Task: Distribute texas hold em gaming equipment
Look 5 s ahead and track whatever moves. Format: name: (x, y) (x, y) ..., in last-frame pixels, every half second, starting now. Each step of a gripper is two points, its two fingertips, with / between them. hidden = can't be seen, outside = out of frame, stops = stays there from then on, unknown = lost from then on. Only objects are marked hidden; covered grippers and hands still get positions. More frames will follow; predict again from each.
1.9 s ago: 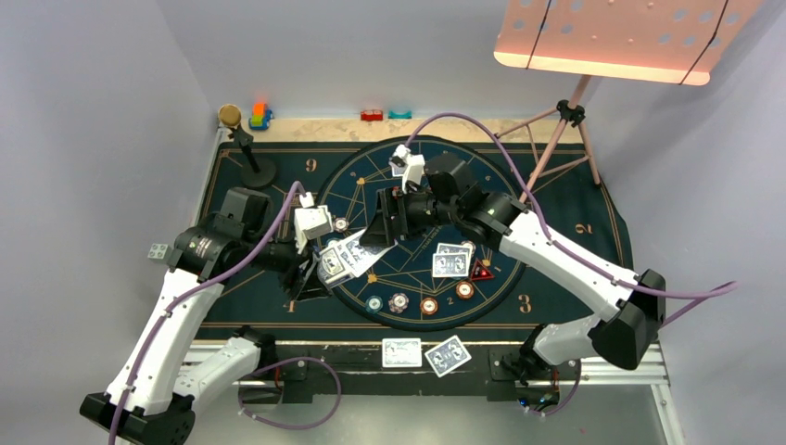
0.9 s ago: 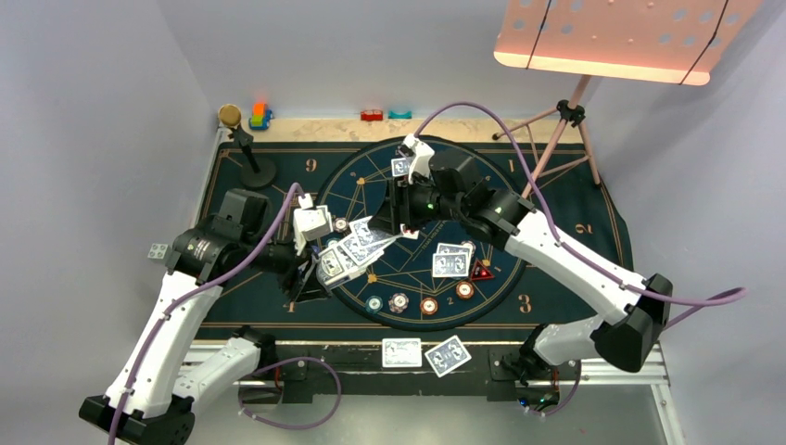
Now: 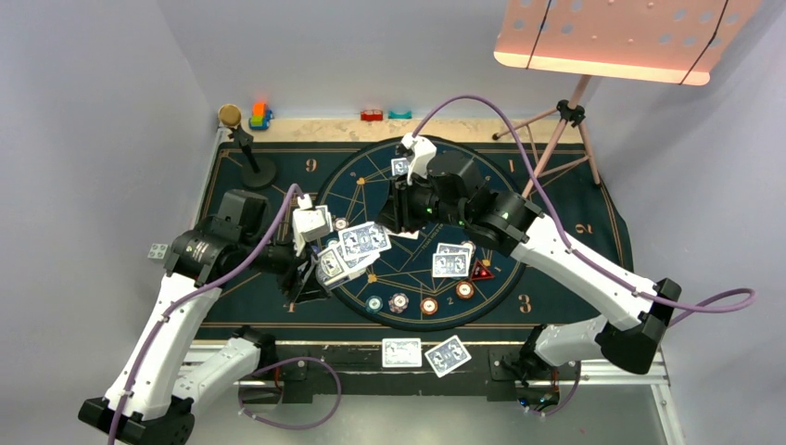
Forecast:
blue-backed playing card with a picture face: (365, 240) (365, 240) (368, 237) (372, 234) (376, 231) (378, 229) (379, 226) (383, 210) (394, 182) hidden hidden
right gripper: (377, 220)/(384, 226) (360, 231)/(371, 238) (368, 237)/(376, 241) (373, 236)/(380, 239) (380, 230)/(386, 234) (385, 226)/(390, 229) (386, 220)/(391, 224) (389, 205)/(393, 209) (400, 183)/(404, 186) (399, 197)/(403, 200) (382, 207)/(388, 208)

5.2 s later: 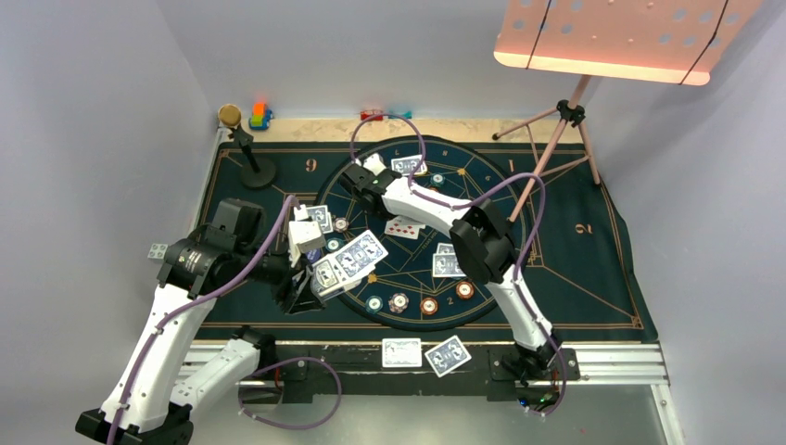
blue-backed playing card: (361, 253) (361, 253) (361, 253) (362, 253) (362, 252) (362, 254) (362, 252) (367, 241) (373, 228) (387, 212) (394, 213)
right gripper: (377, 213)/(383, 213) (372, 217)/(383, 212) (373, 197)/(389, 192) (376, 190)/(395, 190) (361, 227)/(379, 232) (350, 246)/(370, 248) (359, 248)/(367, 251) (366, 236)/(371, 239) (373, 222)/(377, 224) (388, 204)/(391, 206) (392, 207)/(396, 209)

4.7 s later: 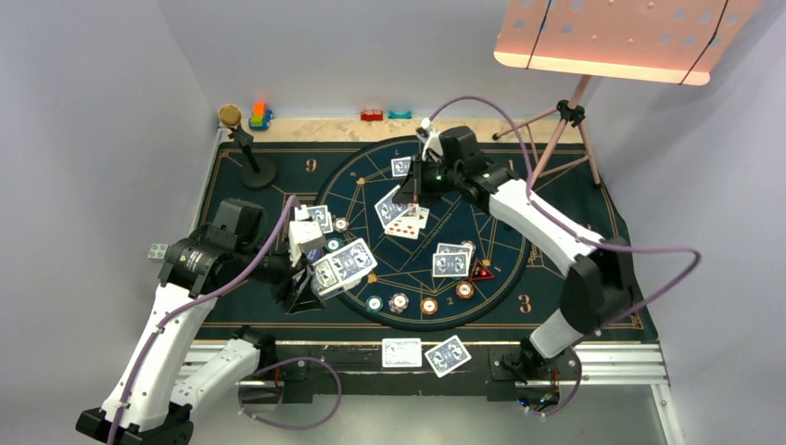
blue-backed playing card: (394, 207) (393, 220) (397, 229) stops
blue-backed playing card: (351, 261) (351, 261) (352, 260) (354, 258) (355, 255) (354, 253) (354, 250) (358, 244) (362, 237) (369, 228) (378, 212)
right gripper: (393, 199)/(397, 202) (392, 214)/(395, 216) (399, 216)/(411, 219) (387, 209)/(405, 212) (371, 215)/(389, 217) (360, 234)/(377, 235) (349, 253)/(365, 254) (356, 245)/(368, 248) (365, 236)/(372, 240) (372, 227)/(377, 230) (381, 210)/(386, 214)

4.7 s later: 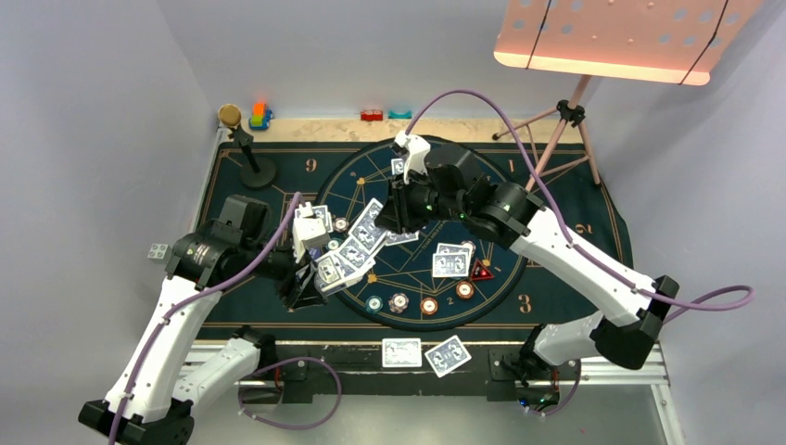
card deck with fanned blue-backed cards: (344, 263) (346, 261) (348, 259) (348, 259) (345, 262) (344, 266) (342, 270) (343, 271) (348, 266) (366, 277) (376, 303)
blue-backed playing card: (372, 225) (384, 200) (392, 187) (386, 203) (367, 224) (376, 221) (385, 218) (391, 220) (393, 230) stops
left gripper: (327, 299)/(319, 259) (326, 299)/(319, 259) (325, 300)/(318, 259) (325, 300)/(318, 259) (325, 300)/(318, 260) (324, 303)/(318, 262) (324, 306)/(317, 265) (324, 305)/(319, 265) (327, 299)/(325, 258) (338, 302)/(344, 264) (346, 317)/(357, 286)
right gripper: (375, 222)/(379, 226) (387, 199)/(391, 203) (395, 187)/(399, 191) (387, 203)/(391, 207) (370, 225)/(375, 229) (377, 221)/(381, 224) (384, 216)/(388, 219) (390, 216)/(397, 218) (391, 224)/(408, 226) (405, 189)/(422, 197) (418, 200)/(435, 208)

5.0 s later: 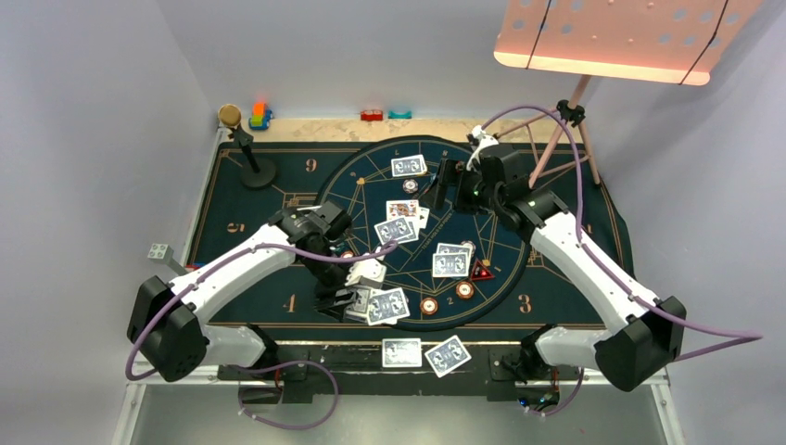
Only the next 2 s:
card deck with fanned blue-backed cards: (377, 305) (380, 314) (382, 324) (380, 336) (376, 342)
left gripper: (346, 318)/(359, 288) (350, 325)/(363, 297) (354, 332)/(367, 307) (352, 330)/(367, 302) (345, 320)/(364, 284)
right gripper: (419, 202)/(436, 209) (422, 212)/(439, 219) (424, 219)/(441, 225) (424, 215)/(441, 222) (425, 209)/(442, 216)

